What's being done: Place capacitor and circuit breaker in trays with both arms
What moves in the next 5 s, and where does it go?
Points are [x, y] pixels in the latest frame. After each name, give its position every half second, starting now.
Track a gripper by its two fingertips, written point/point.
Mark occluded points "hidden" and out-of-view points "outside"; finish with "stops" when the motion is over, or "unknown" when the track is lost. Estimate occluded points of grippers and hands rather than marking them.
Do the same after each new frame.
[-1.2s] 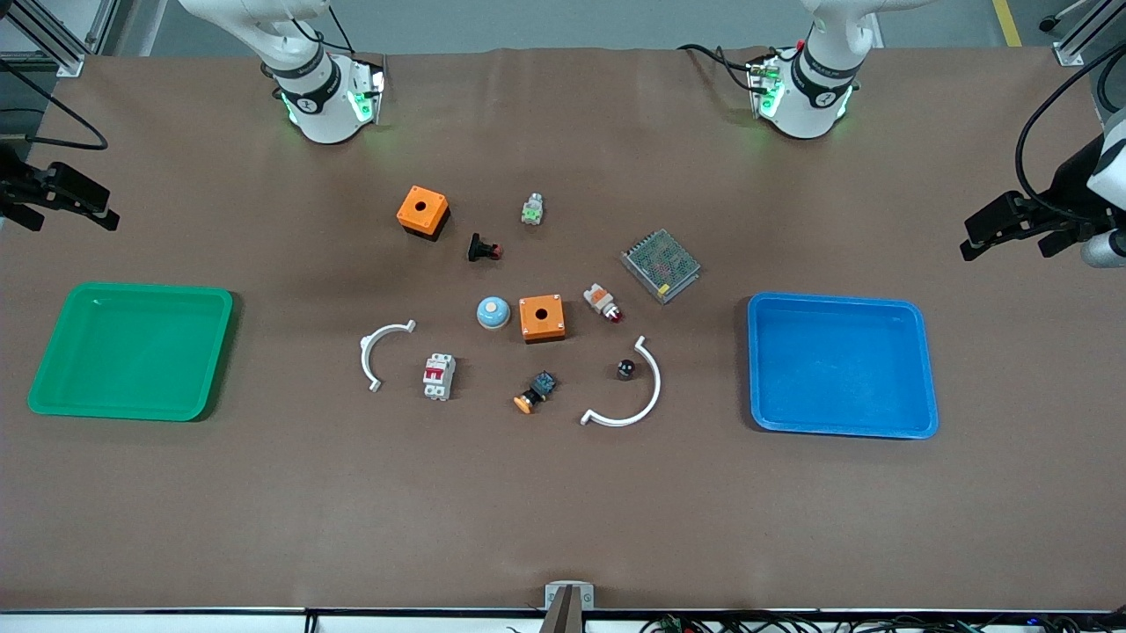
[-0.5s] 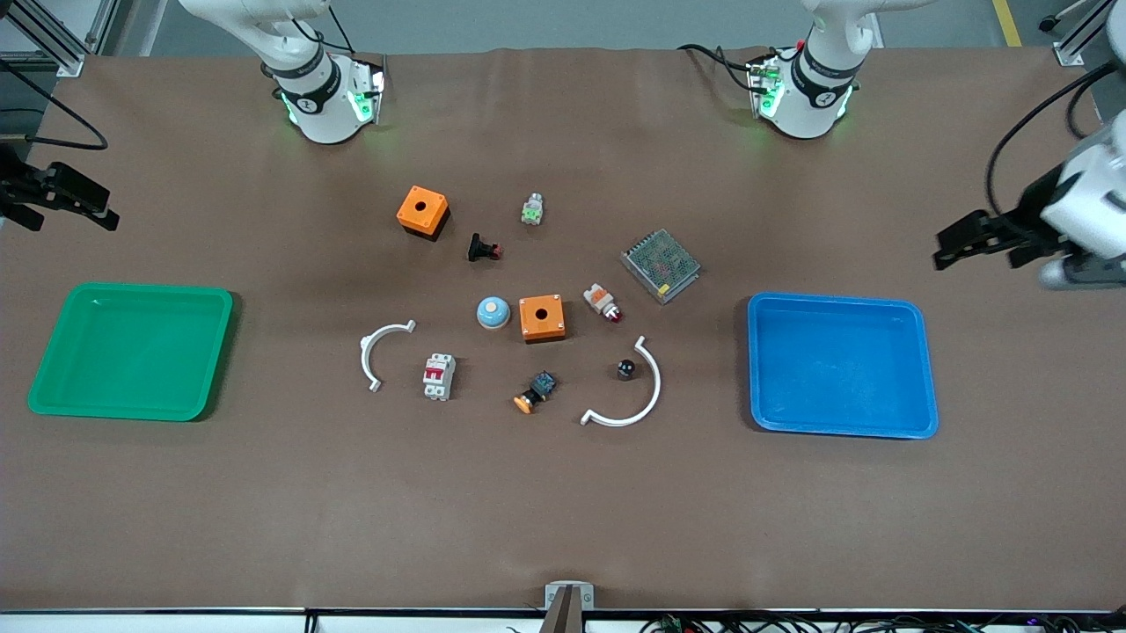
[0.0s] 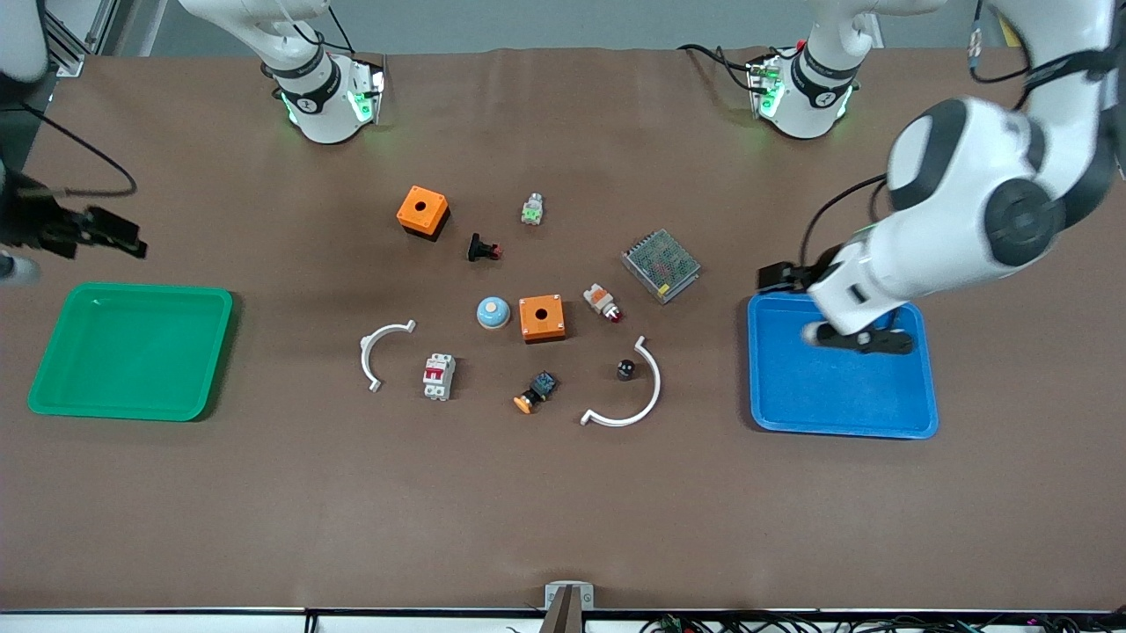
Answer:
white and red circuit breaker: [438, 376] [438, 376] [438, 376] [438, 376] [438, 376] [426, 379] [389, 386] [251, 374] [146, 357] [122, 341] [135, 342]
robot's left gripper: [762, 290]/[819, 296] [646, 335]/[696, 331] [599, 369]/[644, 358] [597, 372]/[639, 361] [614, 376]/[640, 369] [614, 375]/[637, 369] [614, 373]/[636, 368] [618, 379]/[634, 375] [713, 358]/[732, 352] [854, 361]/[873, 356] [836, 371]/[853, 366]
robot's right gripper: [77, 252]/[142, 251] [182, 294]/[239, 298] [343, 342]/[395, 347] [399, 366]/[446, 371] [405, 370]/[451, 377] [425, 373]/[459, 377] [388, 382]/[408, 386] [233, 378]/[254, 382] [130, 355]/[150, 356] [119, 342]/[139, 343] [126, 343]/[149, 344]

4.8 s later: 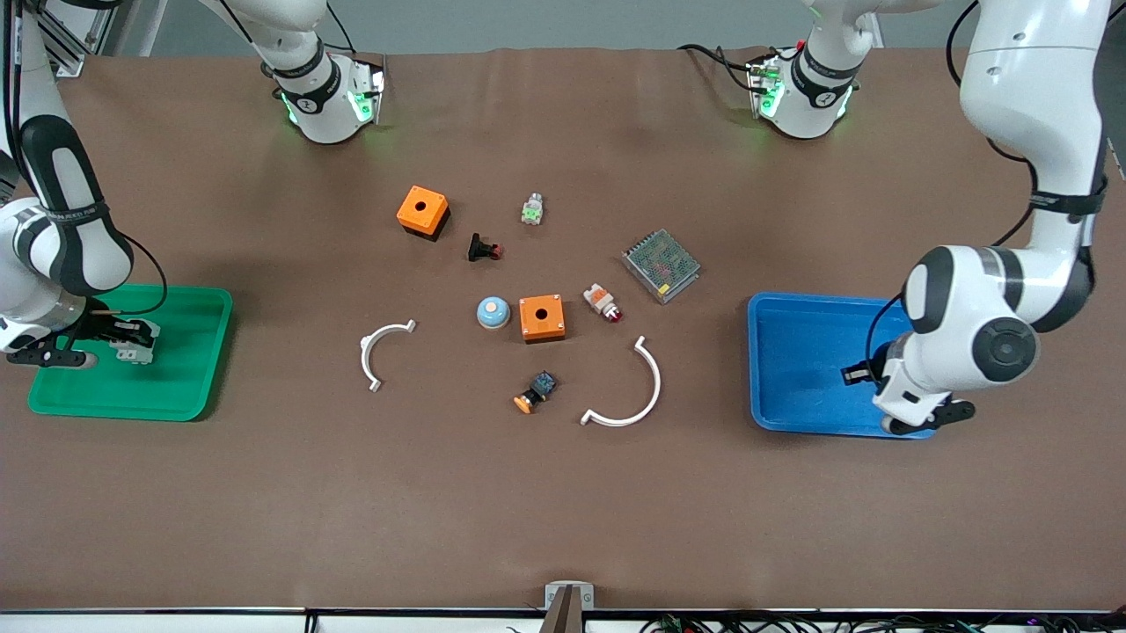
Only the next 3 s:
robot's left gripper: [850, 374]/[868, 370] [825, 371]/[842, 367] [825, 371]/[847, 365] [851, 345]/[903, 335] [894, 267]/[954, 258] [948, 220]/[1017, 210] [976, 233]/[1053, 229]
robot's right gripper: [129, 342]/[148, 343] [104, 346]/[146, 347] [105, 353]/[155, 354] [142, 319]/[198, 320] [82, 251]/[146, 253] [85, 253]/[148, 254] [74, 259]/[139, 260]

